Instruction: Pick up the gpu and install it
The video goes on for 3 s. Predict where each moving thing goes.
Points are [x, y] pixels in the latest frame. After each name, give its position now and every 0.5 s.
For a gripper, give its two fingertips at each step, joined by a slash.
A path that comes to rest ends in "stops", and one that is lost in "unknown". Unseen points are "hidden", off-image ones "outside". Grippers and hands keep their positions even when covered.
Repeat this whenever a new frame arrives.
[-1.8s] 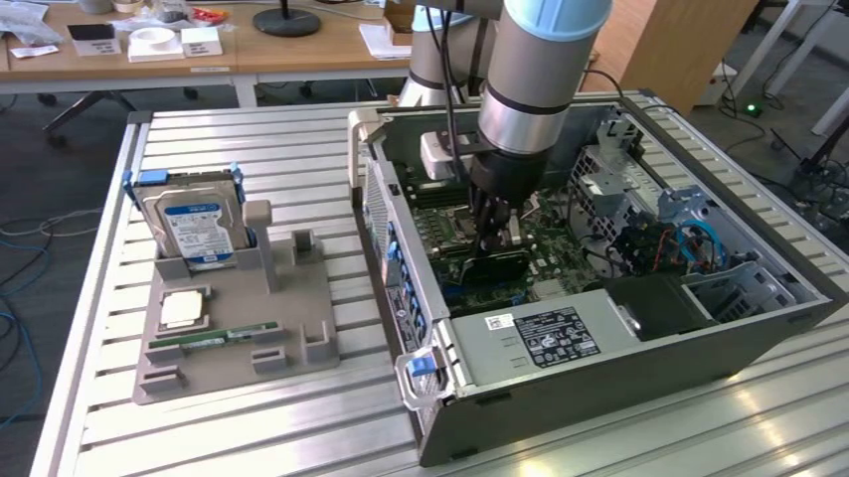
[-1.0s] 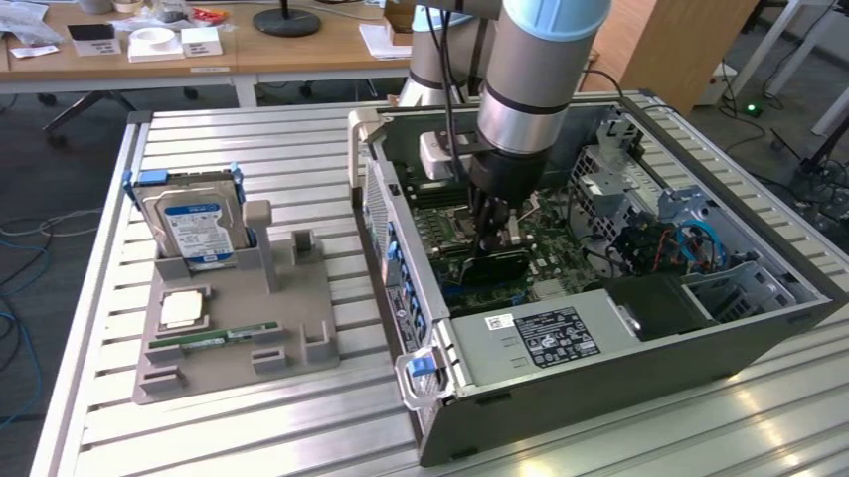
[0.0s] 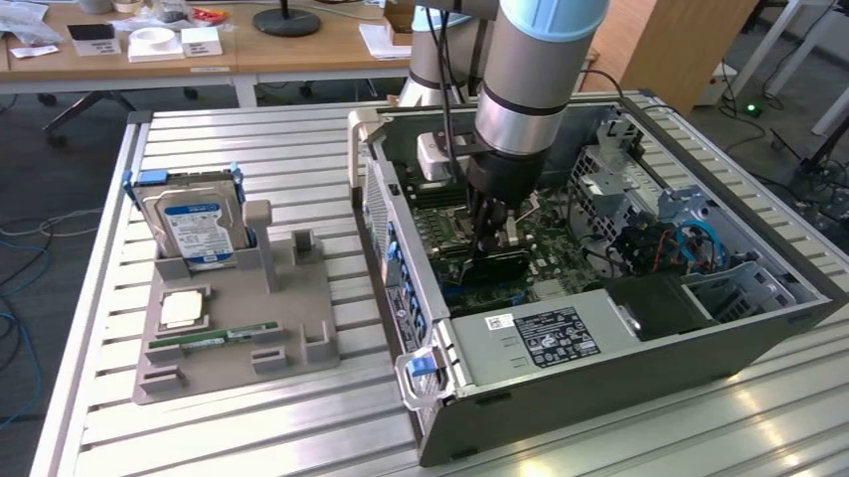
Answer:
gripper: [477, 255]/[477, 256] [477, 254]/[477, 254] [478, 251]/[478, 251] [479, 246]/[479, 246] [482, 238]/[482, 239] [485, 228]/[485, 228] [488, 217]/[488, 218]

